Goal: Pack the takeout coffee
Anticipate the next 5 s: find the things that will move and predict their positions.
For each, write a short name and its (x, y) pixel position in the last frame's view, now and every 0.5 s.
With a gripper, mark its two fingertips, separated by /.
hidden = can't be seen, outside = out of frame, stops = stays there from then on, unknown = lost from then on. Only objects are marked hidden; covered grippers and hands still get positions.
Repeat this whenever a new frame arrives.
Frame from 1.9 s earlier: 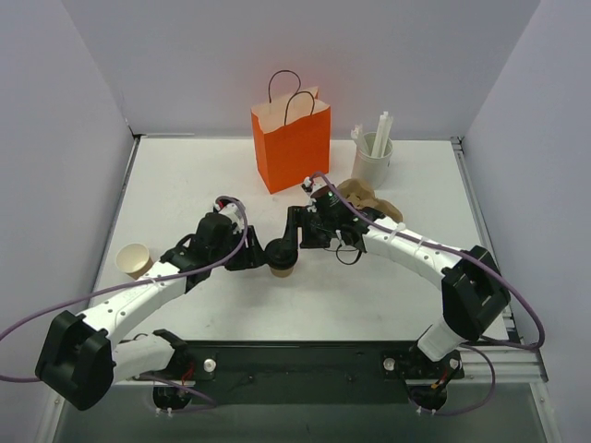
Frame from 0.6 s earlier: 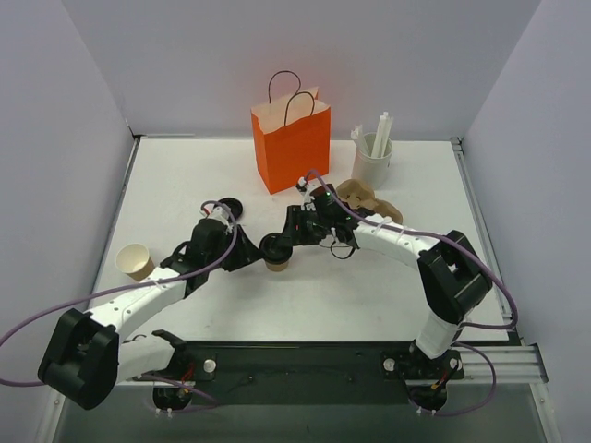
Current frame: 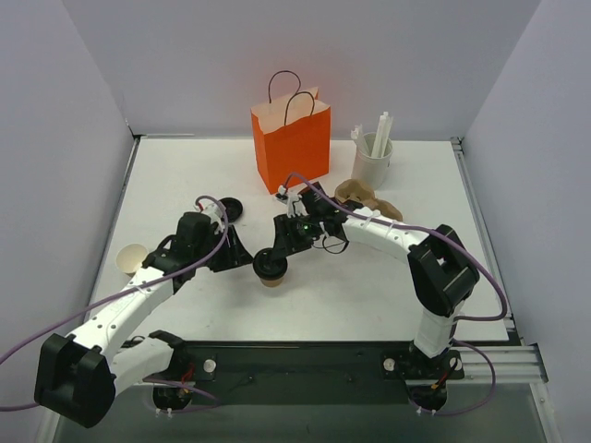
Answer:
robot's left gripper: (239, 262)/(253, 259) (244, 264)/(256, 261) (246, 263)/(256, 260) (242, 265)/(252, 261) (246, 269)/(255, 265) (248, 269)/(254, 266) (248, 269)/(255, 266) (249, 270)/(261, 265) (226, 236)/(251, 228) (168, 256)/(201, 247) (162, 260)/(195, 251)
robot's right gripper: (273, 260)/(280, 258) (273, 264)/(280, 261) (273, 264)/(279, 261) (273, 264)/(279, 262) (273, 264)/(279, 262) (274, 264)/(280, 262) (274, 263)/(280, 261) (280, 266)/(297, 263) (287, 264)/(310, 256) (272, 264)/(297, 251) (267, 271)/(291, 257)

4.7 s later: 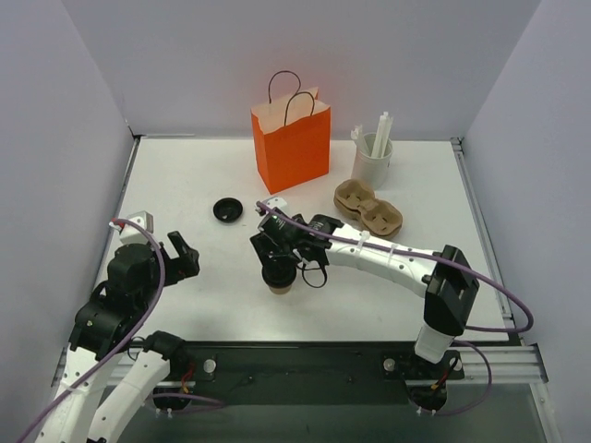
brown coffee cup with black lid: (279, 274) (278, 274) (277, 273) (275, 274) (283, 274) (340, 273) (370, 274) (379, 276) stops
robot's left gripper: (163, 261)/(196, 252) (162, 260)/(195, 250) (161, 260)/(195, 250) (161, 260)/(194, 250) (160, 260)/(194, 250) (160, 260)/(194, 250) (160, 260)/(194, 250) (162, 260)/(196, 250) (208, 185)/(232, 179) (239, 148)/(259, 150) (265, 156)/(274, 157)
robot's right gripper: (271, 267)/(295, 254) (267, 271)/(291, 258) (262, 268)/(287, 254) (262, 275)/(286, 261) (264, 273)/(285, 262) (329, 268)/(353, 263) (368, 269)/(396, 271) (370, 263)/(399, 264) (356, 264)/(384, 258) (358, 261)/(385, 255) (359, 256)/(387, 249)

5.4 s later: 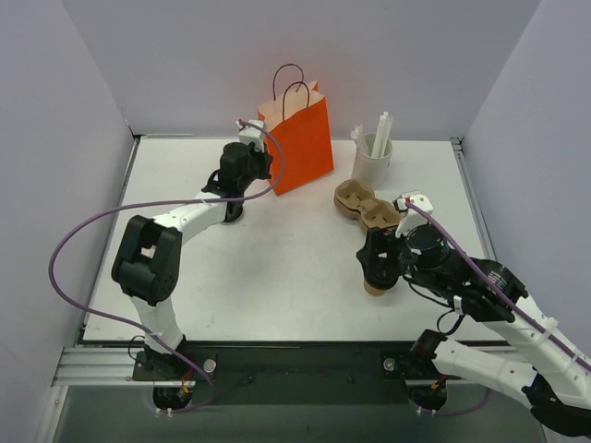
orange paper bag: (296, 138) (298, 176) (300, 224) (301, 226) (300, 227) (294, 228) (281, 232) (268, 235) (268, 241) (274, 247) (279, 254)
robot's left gripper: (271, 156)/(271, 156) (268, 190)/(268, 190) (267, 263)/(280, 268) (227, 187)/(256, 193) (273, 156)/(293, 174) (296, 152)/(307, 165) (280, 175)/(281, 175) (251, 215)/(251, 215) (250, 212)/(250, 212) (231, 224)/(241, 223) (199, 190)/(232, 198)
robot's right gripper: (359, 254)/(387, 247) (362, 252)/(390, 245) (359, 253)/(386, 250) (355, 257)/(381, 257) (357, 265)/(382, 263) (364, 271)/(388, 268) (361, 264)/(387, 262) (318, 248)/(342, 246) (282, 238)/(308, 234) (296, 233)/(296, 233) (293, 240)/(293, 240)

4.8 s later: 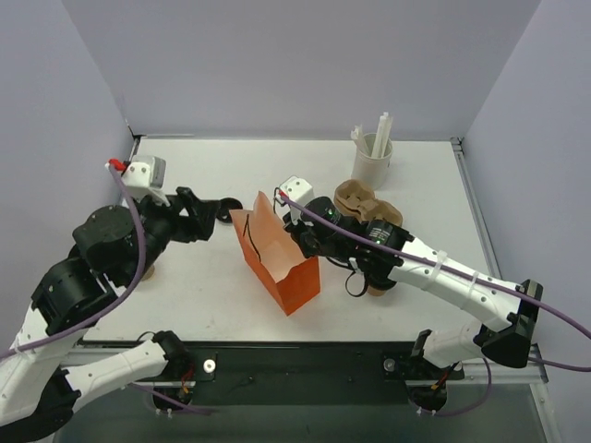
robot's left gripper: (190, 197)/(221, 201) (222, 206)/(249, 219) (238, 200)/(261, 218) (242, 205)/(261, 222) (230, 202)/(243, 213) (236, 205)/(237, 206) (225, 204)/(226, 204) (226, 205)/(234, 209) (218, 199)/(234, 205) (217, 182)/(240, 194) (209, 193)/(234, 206)
robot's right gripper: (294, 235)/(294, 235) (297, 239)/(297, 239) (301, 237)/(301, 237) (301, 237)/(301, 237) (302, 235)/(302, 235) (302, 233)/(302, 233) (300, 226)/(300, 226) (295, 229)/(296, 228) (283, 231)/(302, 214) (297, 237)/(322, 218) (332, 252)/(355, 241)

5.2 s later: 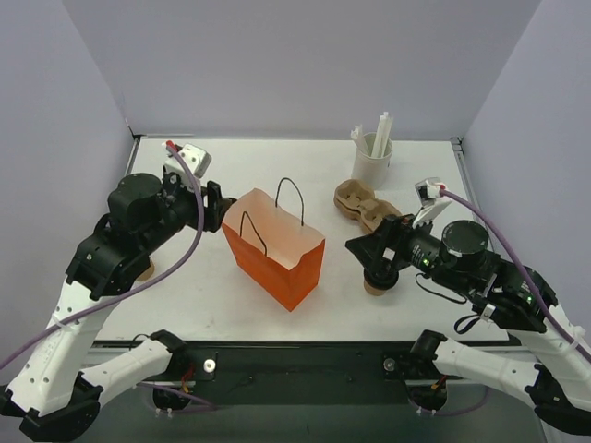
robot's left gripper: (208, 190)/(232, 201) (233, 197)/(250, 206) (234, 199)/(235, 199) (242, 207)/(243, 207) (221, 214)/(232, 214) (204, 206)/(226, 206) (184, 210)/(209, 209) (185, 212)/(210, 212) (187, 214)/(212, 214) stops
robot's right gripper: (346, 241)/(370, 235) (362, 219)/(391, 222) (362, 213)/(391, 218) (376, 199)/(403, 207) (366, 198)/(388, 206) (365, 194)/(384, 201) (361, 193)/(378, 202) (356, 193)/(376, 198) (356, 200)/(372, 198) (360, 204)/(373, 200) (363, 205)/(374, 201)

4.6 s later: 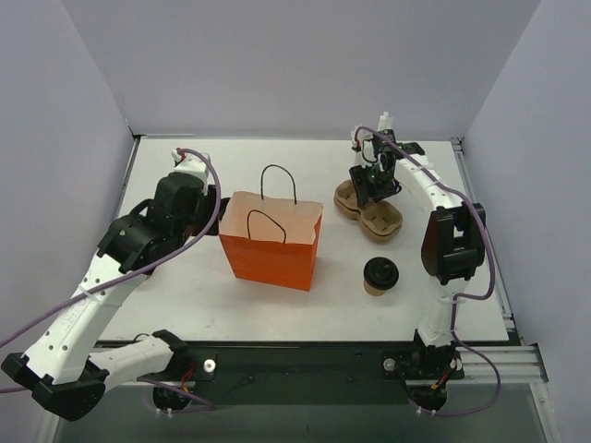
brown cardboard cup carrier: (368, 208) (368, 208) (368, 208) (368, 208) (369, 204) (367, 191) (346, 181) (308, 181) (273, 183) (271, 201) (273, 217)
robot's left gripper: (189, 214)/(215, 216) (191, 214)/(216, 216) (190, 214)/(216, 217) (190, 214)/(216, 217) (188, 217)/(213, 219) (189, 217)/(214, 218) (190, 209)/(215, 207) (198, 216)/(221, 213) (204, 220)/(221, 218) (216, 218)/(216, 218) (220, 218)/(220, 218)
robot's right gripper: (361, 205)/(373, 201) (363, 205)/(373, 202) (363, 207)/(373, 204) (366, 207)/(373, 204) (366, 207)/(373, 204) (367, 194)/(374, 191) (344, 165)/(353, 160) (301, 182)/(309, 173) (276, 189)/(281, 180) (270, 209)/(275, 200) (276, 224)/(281, 216)

